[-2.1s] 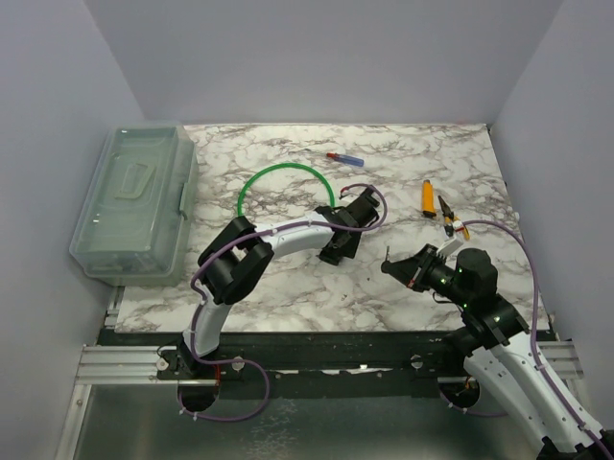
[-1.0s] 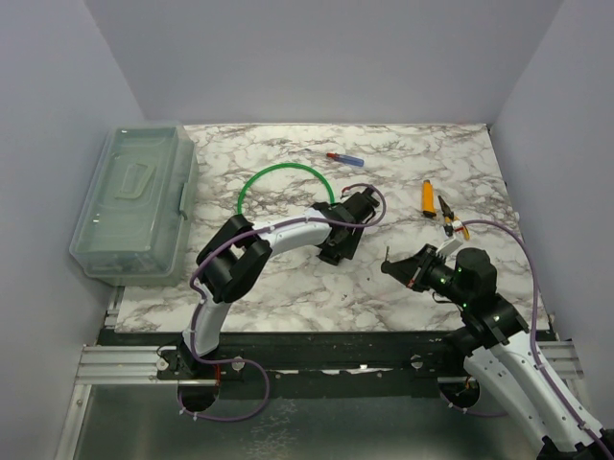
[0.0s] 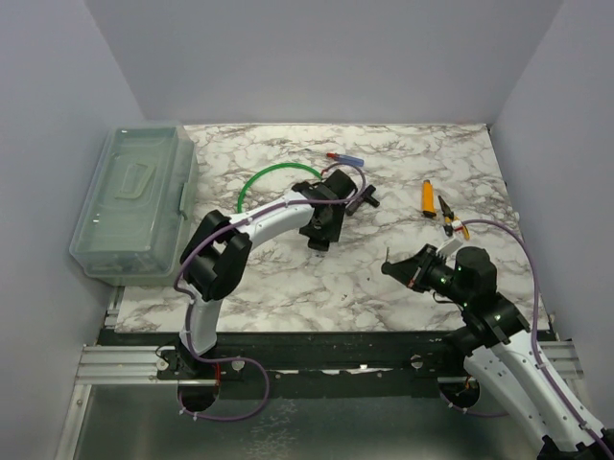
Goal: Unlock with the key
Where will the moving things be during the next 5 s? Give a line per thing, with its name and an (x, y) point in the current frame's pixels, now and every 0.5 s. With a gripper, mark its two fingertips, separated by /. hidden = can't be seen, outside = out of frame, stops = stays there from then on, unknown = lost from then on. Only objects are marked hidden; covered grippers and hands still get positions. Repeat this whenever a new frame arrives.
black padlock: (319, 239) (307, 221) (292, 215) stops
key with black head: (387, 260) (372, 259) (336, 257) (304, 241) (293, 239) (289, 240) stops
robot's left gripper: (313, 236)/(331, 240) (282, 212)/(300, 214) (265, 206)/(283, 206) (269, 207)/(288, 207) (275, 210)/(294, 209) stops
robot's right gripper: (386, 268)/(386, 268) (378, 267)/(378, 267) (345, 270)/(345, 270) (300, 245)/(300, 245) (290, 245)/(290, 245) (289, 249)/(289, 249) (286, 245)/(286, 245) stops

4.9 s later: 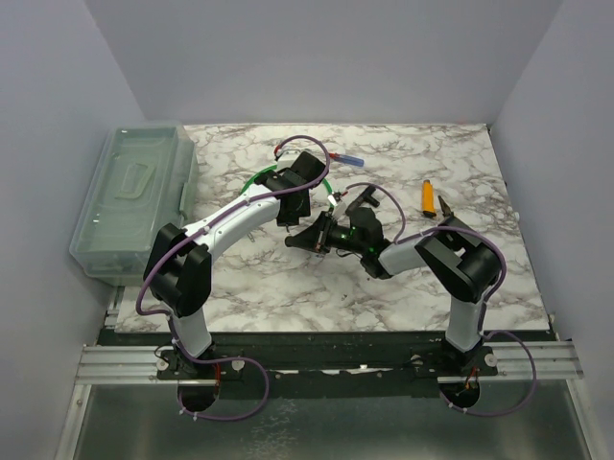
black padlock: (289, 217) (289, 216) (289, 214) (290, 212) (294, 211) (294, 210) (291, 204) (292, 202) (293, 211) (274, 233) (266, 255)
key with black head: (289, 236) (289, 236) (289, 233) (291, 231) (295, 229) (295, 229) (293, 221) (295, 219) (299, 230) (308, 264) (300, 281)
robot's left gripper: (278, 212)/(297, 211) (278, 212)/(297, 211) (278, 210)/(297, 209) (280, 208)/(299, 206) (283, 205)/(302, 204) (284, 206)/(303, 204) (284, 202)/(302, 198) (284, 199)/(302, 195) (284, 207)/(302, 201) (262, 228)/(281, 222) (255, 264)/(273, 257)
robot's right gripper: (288, 243)/(288, 243) (288, 242)/(288, 242) (288, 238)/(288, 238) (291, 236)/(291, 236) (295, 233)/(295, 233) (296, 234)/(297, 234) (295, 225)/(295, 225) (296, 224)/(296, 224) (301, 235)/(301, 235) (309, 273)/(309, 273) (299, 287)/(299, 287)

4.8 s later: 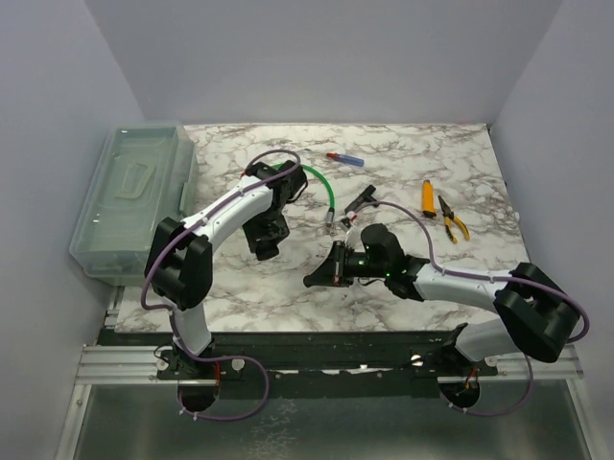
black padlock: (266, 247) (267, 267) (265, 272) (263, 272) (262, 271) (262, 271) (261, 271) (260, 270) (258, 267) (262, 265) (264, 263)
key with black head: (307, 280) (289, 282) (279, 289) (274, 290) (272, 290) (271, 289) (269, 288) (268, 287) (266, 284) (269, 280) (271, 276)
robot's left gripper: (254, 250)/(272, 244) (258, 270)/(276, 261) (257, 274)/(275, 265) (253, 276)/(271, 266) (253, 275)/(271, 265) (253, 275)/(271, 265) (252, 274)/(270, 264) (252, 273)/(270, 262) (251, 269)/(269, 258) (255, 264)/(273, 254) (259, 263)/(276, 253)
robot's right gripper: (307, 282)/(307, 282) (291, 289)/(291, 289) (278, 295)/(278, 295) (277, 295)/(277, 295) (275, 295)/(275, 295) (273, 295)/(273, 295) (271, 294)/(271, 294) (268, 294)/(269, 294) (266, 290)/(266, 290) (271, 282)/(271, 282) (272, 277)/(272, 277)

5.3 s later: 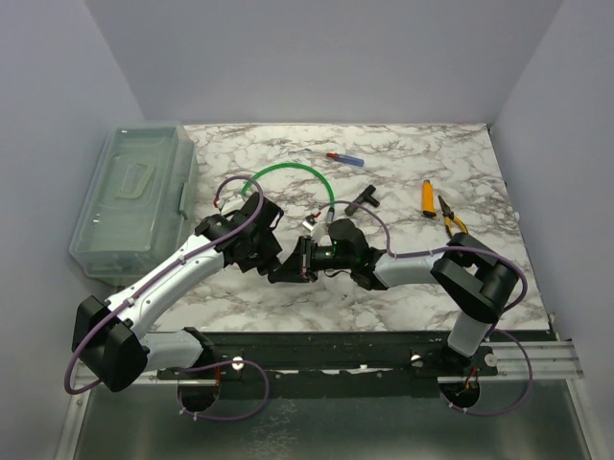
black padlock: (265, 263) (269, 261) (275, 260) (287, 262) (308, 264) (322, 254) (325, 245) (330, 229) (337, 207) (344, 186) (345, 190)
key with black head: (272, 275) (274, 272) (280, 271) (293, 273) (313, 275) (326, 267) (329, 258) (332, 246) (337, 231) (342, 217) (343, 221)
robot's left gripper: (259, 263)/(276, 253) (262, 262)/(279, 251) (267, 260)/(284, 250) (280, 264)/(297, 253) (303, 264)/(320, 255) (315, 256)/(332, 248) (319, 245)/(336, 237) (322, 230)/(339, 223) (329, 200)/(348, 196) (340, 193)/(360, 193) (342, 195)/(361, 196)
robot's right gripper: (273, 277)/(273, 277) (276, 272)/(276, 272) (281, 270)/(281, 270) (294, 274)/(294, 274) (315, 275)/(316, 275) (327, 267)/(327, 267) (330, 258)/(330, 258) (330, 244)/(330, 244) (334, 218)/(334, 218) (341, 215)/(341, 214) (342, 219)/(342, 219)

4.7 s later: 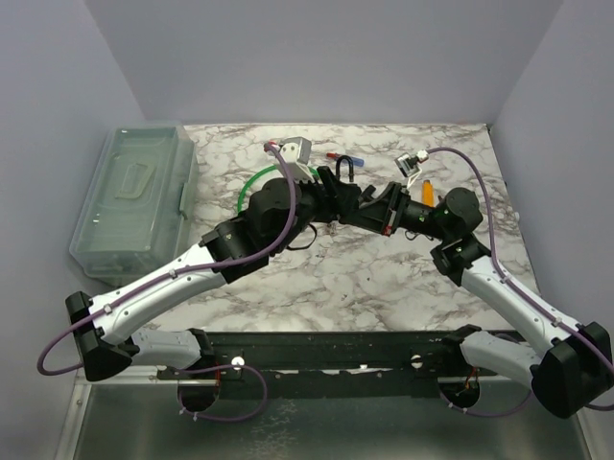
black padlock: (345, 186) (344, 193) (350, 208) (354, 219) (355, 220) hidden (357, 221) (344, 223) (341, 243) (341, 249) (341, 255)
key with black head: (343, 217) (342, 223) (350, 239) (356, 250) (358, 244) (357, 243) (357, 244) (360, 248) (360, 265) (362, 268) (364, 271)
robot's left gripper: (342, 192)/(362, 193) (340, 198)/(360, 199) (348, 222)/(368, 220) (347, 231)/(365, 226) (344, 228)/(362, 219) (342, 228)/(359, 218) (337, 235)/(368, 218) (325, 238)/(353, 230) (323, 237)/(341, 234) (328, 237)/(340, 236) (325, 243)/(344, 240)
robot's right gripper: (342, 215)/(342, 215) (342, 223)/(342, 222) (350, 240)/(355, 230) (354, 236)/(363, 233) (352, 227)/(361, 228) (349, 225)/(354, 226) (349, 227)/(354, 228) (350, 234)/(353, 233) (349, 252)/(350, 248) (348, 262)/(349, 257) (352, 259)/(353, 252)

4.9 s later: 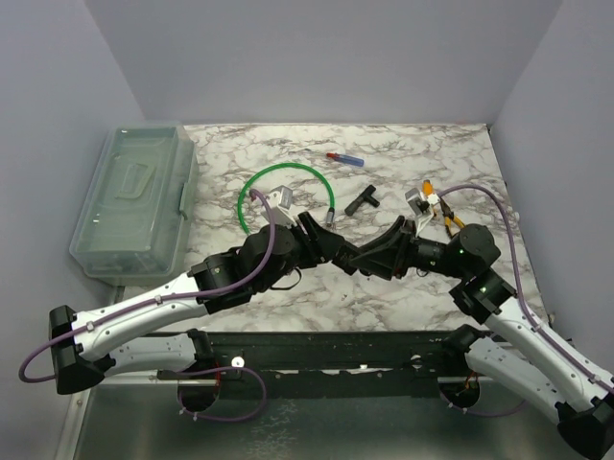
black padlock: (342, 253) (339, 265) (338, 276) (337, 280) (336, 282) (335, 275) (334, 270) (328, 275) (313, 269) (307, 262) (311, 264)
key with black head: (364, 269) (365, 278) (366, 286) hidden hidden hidden hidden (351, 276) (334, 269) (326, 262) (331, 266)
robot's left gripper: (329, 241)/(343, 239) (311, 245)/(336, 242) (308, 233)/(330, 233) (319, 240)/(336, 240) (326, 256)/(336, 258) (324, 259)/(336, 262) (276, 232)/(313, 232) (238, 211)/(276, 208) (228, 214)/(264, 211) stops
robot's right gripper: (351, 258)/(352, 252) (353, 269)/(354, 262) (348, 280)/(349, 274) (351, 287)/(348, 280) (352, 283)/(349, 274) (348, 272)/(346, 264) (345, 262)/(345, 256) (334, 270)/(338, 270) (318, 264)/(323, 266) (311, 254)/(316, 256) (312, 255)/(325, 259)

